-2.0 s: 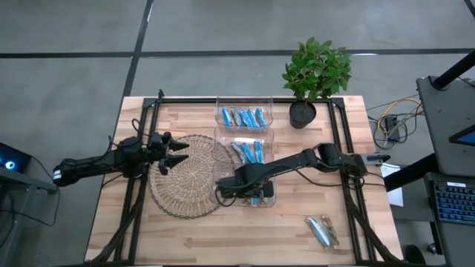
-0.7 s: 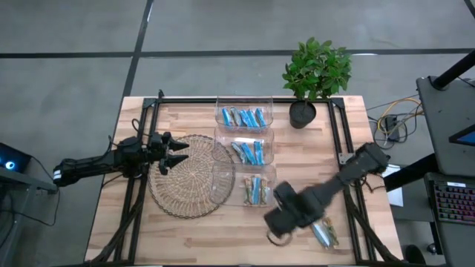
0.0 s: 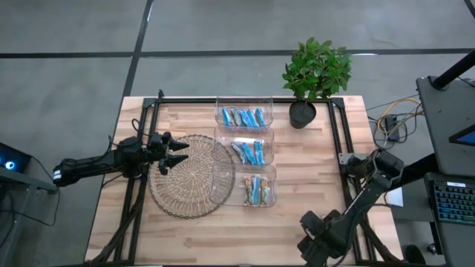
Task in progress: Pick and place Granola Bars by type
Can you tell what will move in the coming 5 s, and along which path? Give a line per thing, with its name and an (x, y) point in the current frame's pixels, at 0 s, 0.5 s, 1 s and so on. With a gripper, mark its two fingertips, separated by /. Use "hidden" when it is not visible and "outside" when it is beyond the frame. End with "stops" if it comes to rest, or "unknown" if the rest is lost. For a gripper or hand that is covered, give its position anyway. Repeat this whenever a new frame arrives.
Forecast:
blue and silver granola bar: hidden hidden hidden hidden hidden hidden hidden (260, 197) (242, 191) (237, 187) (237, 187)
right gripper: (325, 231)/(315, 237) (324, 231)/(314, 237) (322, 231)/(316, 235) (321, 231)/(316, 235) (325, 228)/(319, 232) (329, 225)/(324, 228) (307, 210)/(301, 214) (263, 195)/(257, 195) (245, 190)/(239, 190) (240, 187)/(234, 187) (240, 187)/(233, 187)

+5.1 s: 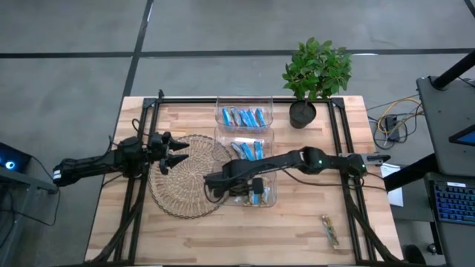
right gripper: (240, 188)/(233, 188) (246, 186)/(237, 186) (251, 184)/(242, 185) (256, 182)/(246, 183) (290, 193)/(281, 197) (319, 204)/(310, 210) (327, 214)/(318, 219) (333, 223)/(324, 227) (334, 229)/(326, 232) (332, 228)/(328, 231) (333, 225)/(329, 227)

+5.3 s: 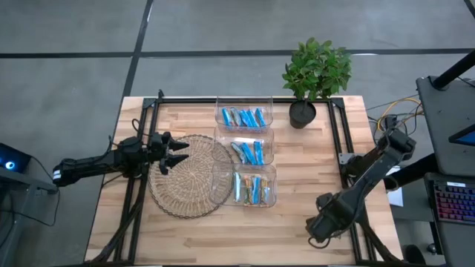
brown clear-wrapped granola bar: (332, 225) hidden hidden (243, 188) (233, 187) (228, 187) stops
right gripper: (334, 222)/(330, 225) (311, 207)/(307, 208) (289, 191)/(284, 192) (254, 187)/(249, 187) (236, 185)/(231, 186) (231, 186)/(225, 187) (231, 186)/(224, 188) (235, 183)/(225, 186) (239, 179)/(229, 185) (258, 182)/(251, 190) (291, 176)/(289, 187)

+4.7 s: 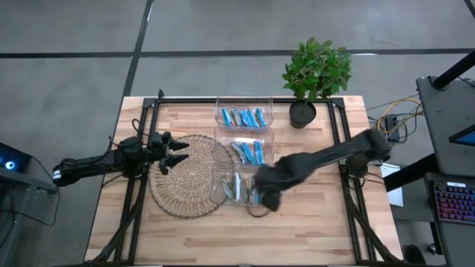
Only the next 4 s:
right gripper: (271, 182)/(265, 193) (304, 171)/(304, 184) (302, 163)/(301, 175) (299, 154)/(297, 165) (297, 149)/(295, 161) (298, 150)/(298, 163) stops

